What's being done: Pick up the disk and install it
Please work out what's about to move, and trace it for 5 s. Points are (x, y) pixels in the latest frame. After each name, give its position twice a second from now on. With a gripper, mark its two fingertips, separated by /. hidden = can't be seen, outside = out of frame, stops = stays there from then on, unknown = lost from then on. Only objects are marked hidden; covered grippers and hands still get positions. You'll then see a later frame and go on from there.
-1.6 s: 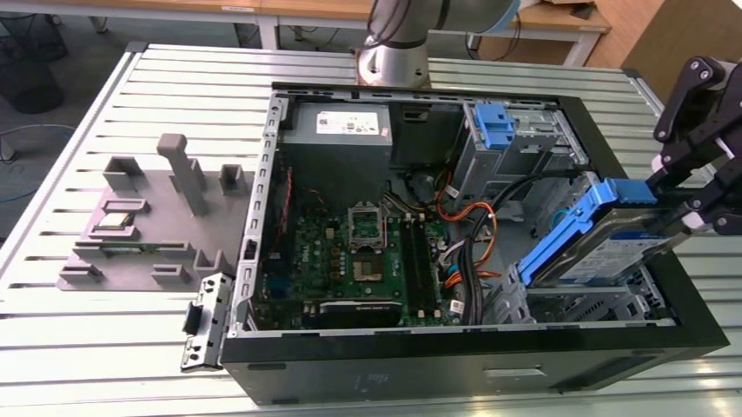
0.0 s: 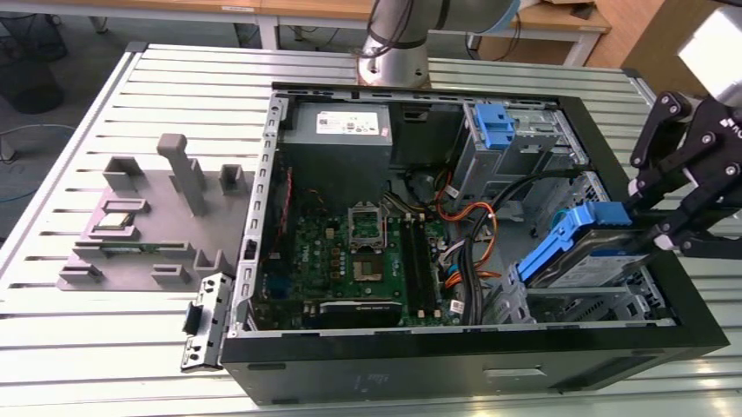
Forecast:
hard disk in blue caddy: (588, 250) (584, 253) (581, 256) (581, 256) (581, 256) (582, 256) (584, 255) (585, 253) (587, 252) (583, 259) (571, 276)
gripper: (630, 217)/(644, 244) (624, 223)/(638, 250) (619, 229)/(633, 256) (616, 232)/(630, 258) (616, 232)/(629, 258) (618, 229)/(632, 256) (623, 224)/(637, 251) (627, 220)/(641, 247) stops

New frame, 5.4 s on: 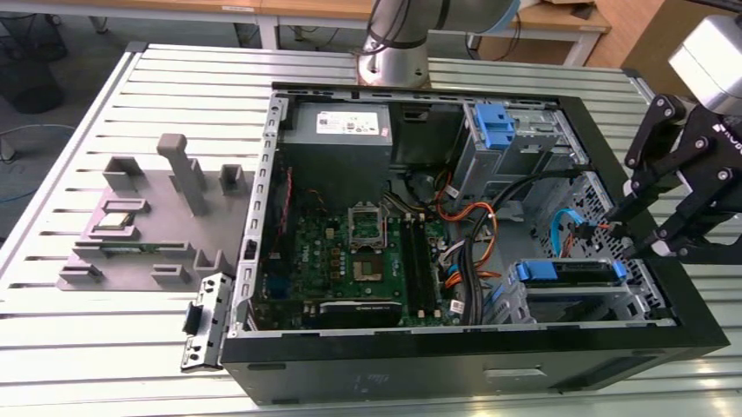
gripper: (623, 216)/(642, 251) (619, 218)/(637, 253) (610, 223)/(627, 258) (603, 228)/(619, 262) (598, 233)/(614, 267) (592, 233)/(607, 266) (587, 232)/(601, 264) stops

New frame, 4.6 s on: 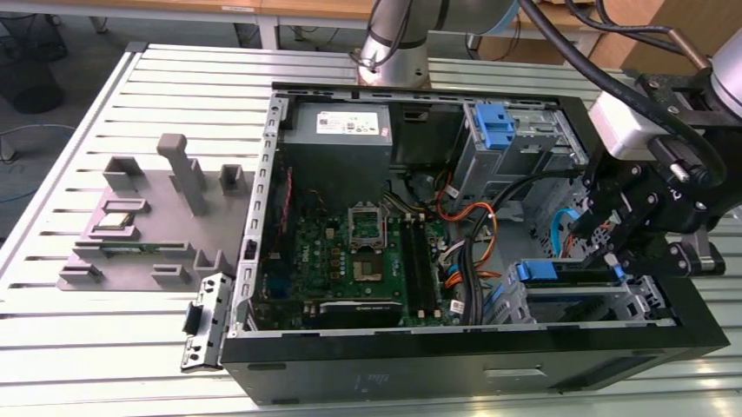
gripper: (586, 231)/(600, 263) (589, 227)/(604, 259) (589, 225)/(603, 257) (586, 219)/(600, 250) (582, 213)/(596, 244) (580, 210)/(594, 240) (584, 211)/(597, 241) (589, 211)/(602, 241) (589, 212)/(603, 242) stops

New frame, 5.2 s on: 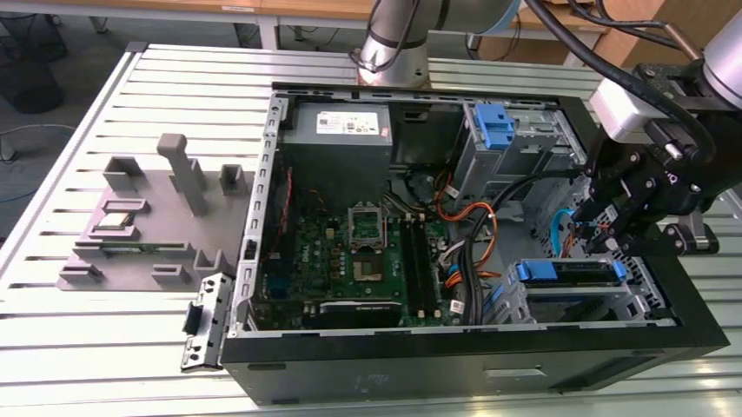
gripper: (589, 218)/(603, 247) (589, 218)/(603, 247) (589, 218)/(603, 247) (590, 222)/(600, 244) (590, 222)/(600, 243) (592, 226)/(598, 240) (594, 230)/(596, 236) (594, 230)/(596, 236) (594, 232)/(597, 238) (596, 239)/(599, 244) (597, 243)/(599, 248)

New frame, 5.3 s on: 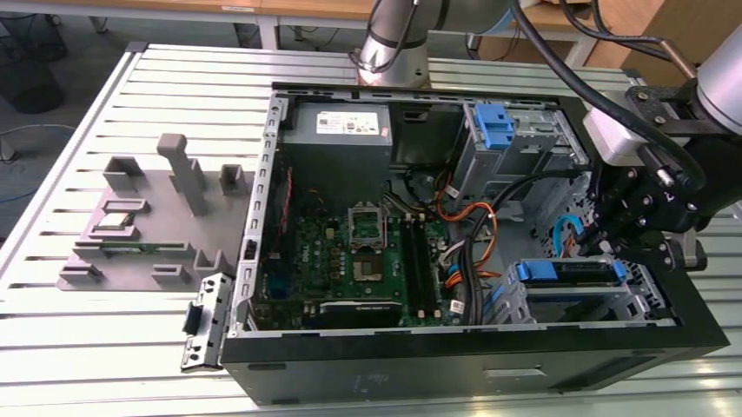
gripper: (596, 243)/(599, 248) (594, 243)/(597, 249) (592, 245)/(595, 251) (591, 249)/(594, 255) (590, 252)/(593, 258) stops

